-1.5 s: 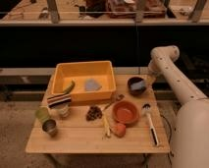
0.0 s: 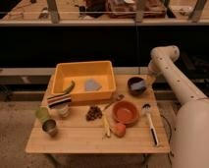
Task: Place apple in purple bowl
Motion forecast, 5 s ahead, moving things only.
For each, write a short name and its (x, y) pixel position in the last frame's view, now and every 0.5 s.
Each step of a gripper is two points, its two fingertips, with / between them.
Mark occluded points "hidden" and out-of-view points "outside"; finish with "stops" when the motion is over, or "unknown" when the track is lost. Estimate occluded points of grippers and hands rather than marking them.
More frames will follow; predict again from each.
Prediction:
robot's right gripper: (148, 84)/(150, 67) (148, 84)/(150, 67) (148, 84)/(150, 67) (155, 88)/(154, 69) (162, 96)/(159, 75) (161, 98)/(157, 77) (162, 117)/(155, 95) (162, 128)/(154, 107) (159, 122)/(148, 105) (154, 120)/(137, 110) (153, 129)/(135, 120)

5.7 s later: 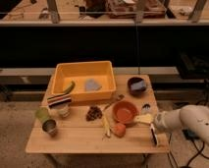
red apple: (120, 130) (120, 130) (120, 130) (120, 130) (120, 130) (121, 130) (122, 131) (123, 131) (130, 130) (143, 124) (152, 109)
robot's right gripper: (153, 130)/(135, 121) (142, 131)/(122, 128) (136, 134)/(116, 128) (134, 135)/(115, 126) (131, 134)/(113, 124) (127, 132)/(115, 125) (128, 132)/(116, 126) (129, 133)/(117, 126) (134, 133)/(123, 125) (152, 130)/(141, 121) (157, 113)/(147, 103)

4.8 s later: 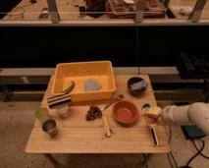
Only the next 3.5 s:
red apple: (151, 117) (154, 100) (155, 88) (153, 80) (146, 74) (138, 75) (137, 78) (133, 83)
robot's right gripper: (157, 120)/(146, 111) (157, 103)/(148, 94) (158, 93)/(150, 83) (157, 85)/(149, 75) (148, 78)/(141, 69) (141, 80)/(133, 71) (145, 83)/(132, 70) (146, 83)/(133, 71)

